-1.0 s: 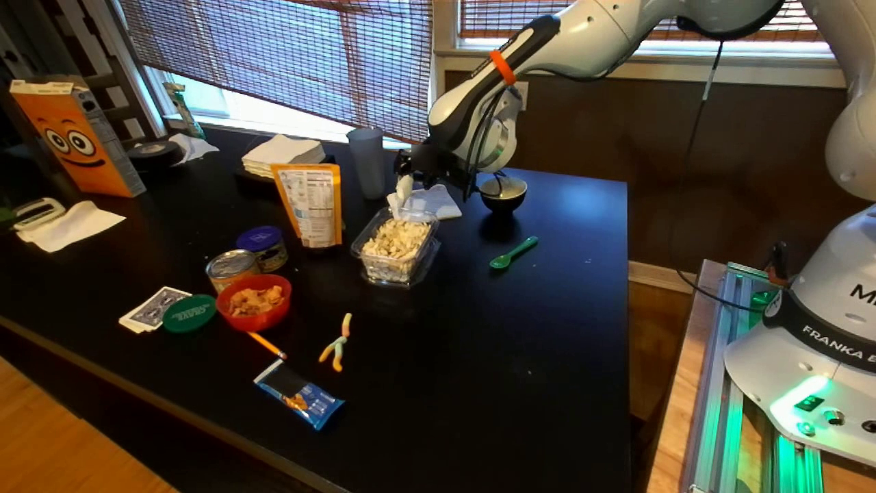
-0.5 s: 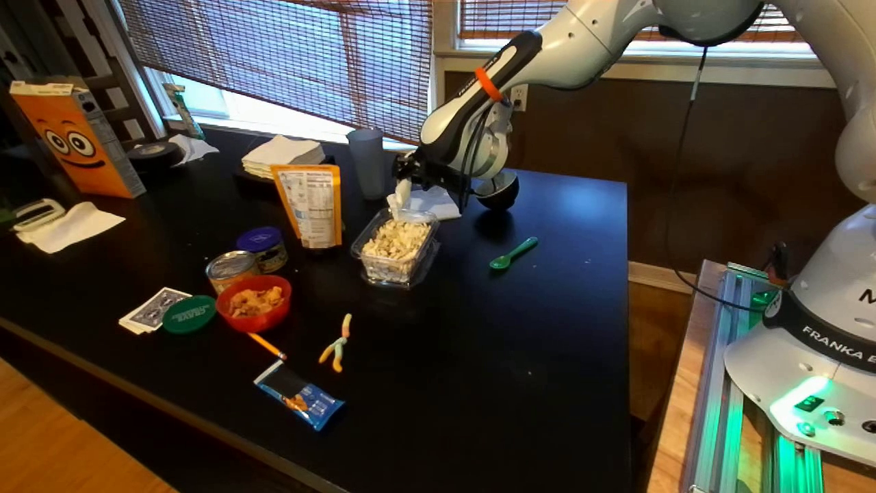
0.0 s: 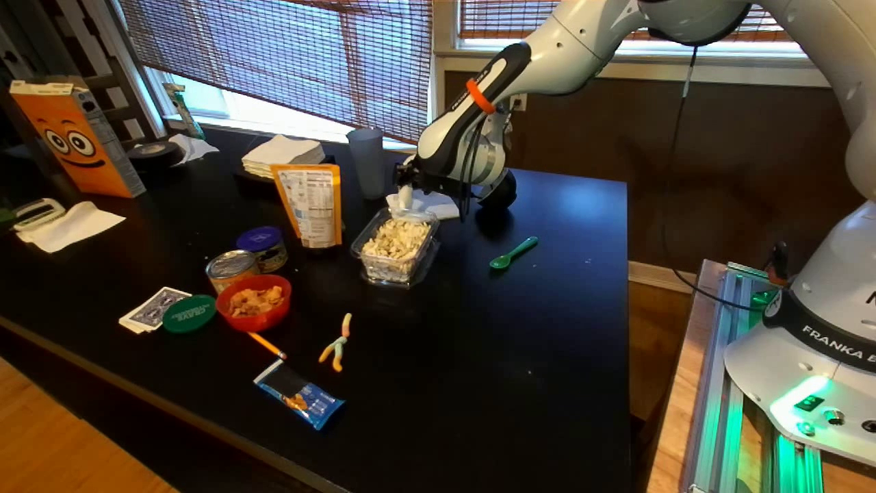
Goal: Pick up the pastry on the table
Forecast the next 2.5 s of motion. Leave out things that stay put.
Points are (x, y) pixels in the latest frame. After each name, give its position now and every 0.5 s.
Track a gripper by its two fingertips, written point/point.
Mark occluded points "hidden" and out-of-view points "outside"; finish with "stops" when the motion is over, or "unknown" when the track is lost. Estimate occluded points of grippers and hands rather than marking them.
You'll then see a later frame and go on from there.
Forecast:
gripper: (400, 193)/(400, 193) (406, 194)/(401, 192) (412, 178)/(391, 176) (420, 160)/(391, 161) (435, 149)/(404, 155) (452, 159)/(420, 170)

